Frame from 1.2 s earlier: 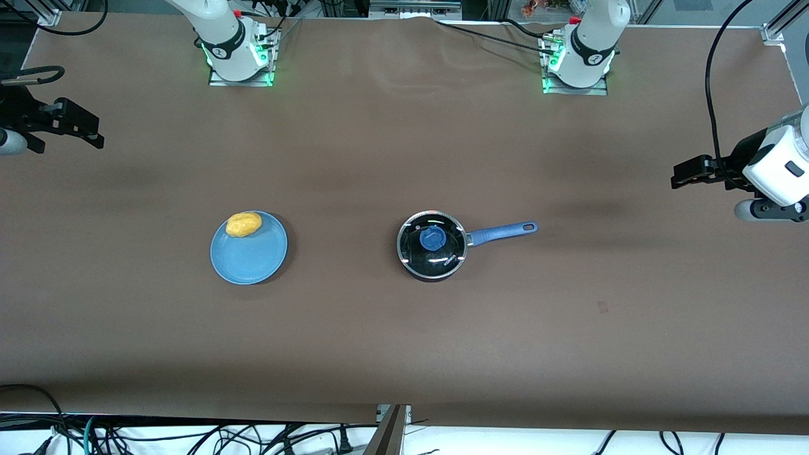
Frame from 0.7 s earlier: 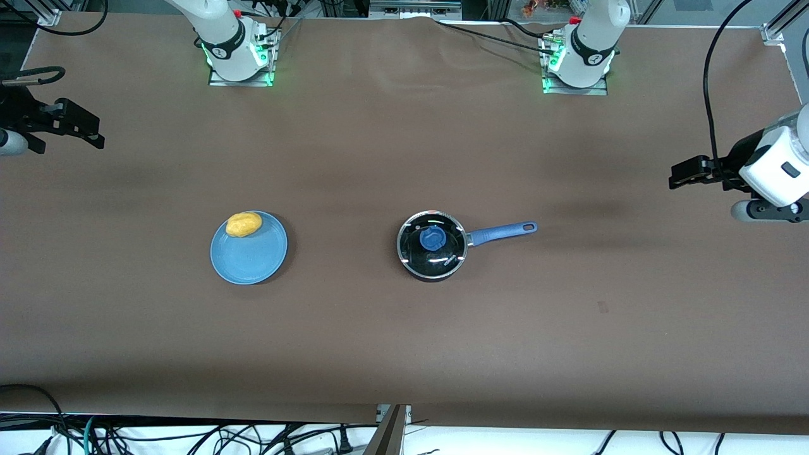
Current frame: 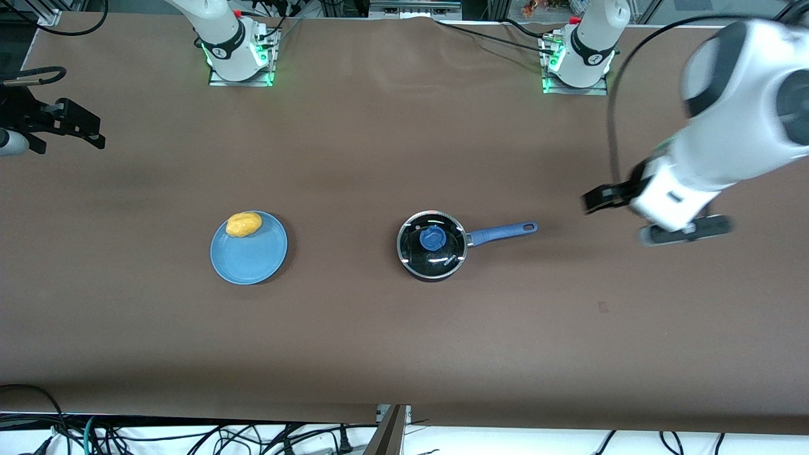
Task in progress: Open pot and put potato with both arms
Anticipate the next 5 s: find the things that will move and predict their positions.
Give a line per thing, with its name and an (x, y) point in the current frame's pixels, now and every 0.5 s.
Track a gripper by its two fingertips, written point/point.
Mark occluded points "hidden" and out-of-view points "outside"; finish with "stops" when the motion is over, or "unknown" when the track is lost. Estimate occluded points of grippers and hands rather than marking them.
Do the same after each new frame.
glass lid with blue knob: (432, 244) (432, 244) (432, 244) (432, 244) (432, 244) (432, 244) (432, 244) (439, 247) (508, 259) (611, 271) (663, 266)
robot's left gripper: (585, 210)/(630, 204) (480, 244)/(518, 232) (433, 250)/(469, 238) (422, 247)/(458, 236) (416, 246)/(450, 234) (415, 245)/(447, 233) (418, 244)/(442, 235) (421, 244)/(445, 235) (479, 259)/(507, 254) (607, 268)/(637, 270) (669, 262)/(697, 267)
robot's right gripper: (47, 149)/(101, 144) (47, 149)/(101, 144) (47, 149)/(101, 144) (48, 149)/(102, 145) (48, 149)/(102, 145) (48, 149)/(102, 145) (48, 149)/(102, 145) (48, 149)/(102, 145) (50, 151)/(104, 147) (99, 184)/(145, 179) (163, 206)/(200, 211)

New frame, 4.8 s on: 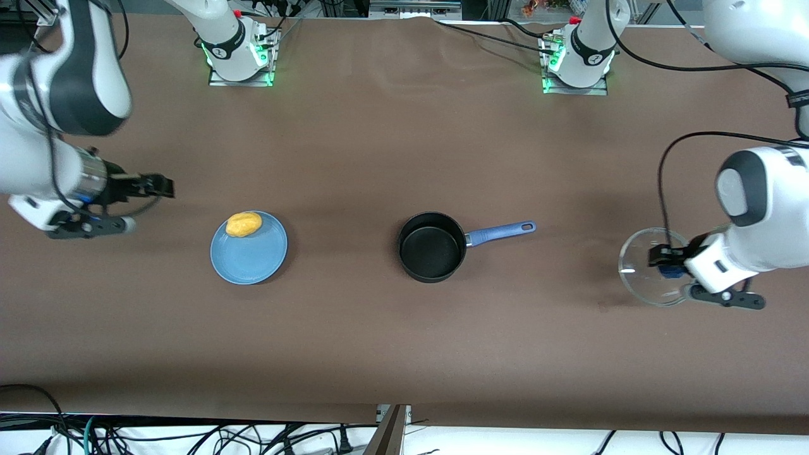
yellow potato: (244, 224) (244, 224) (244, 224) (244, 224) (251, 219) (278, 214) (354, 212) (430, 211) (443, 254) stops
robot's left gripper: (653, 262)/(681, 267) (665, 262)/(691, 266) (660, 264)/(684, 267) (674, 261)/(711, 267) (684, 222)/(730, 225) (691, 191)/(739, 191) (695, 185)/(744, 183) (686, 180)/(739, 180) stops
robot's right gripper: (130, 198)/(172, 195) (190, 214)/(222, 225) (214, 219)/(241, 234) (227, 219)/(252, 234) (235, 218)/(253, 228) (261, 213)/(280, 226) (368, 201)/(382, 219) (423, 202)/(435, 221) (418, 205)/(433, 232) (391, 208)/(412, 235) (298, 189)/(332, 210)

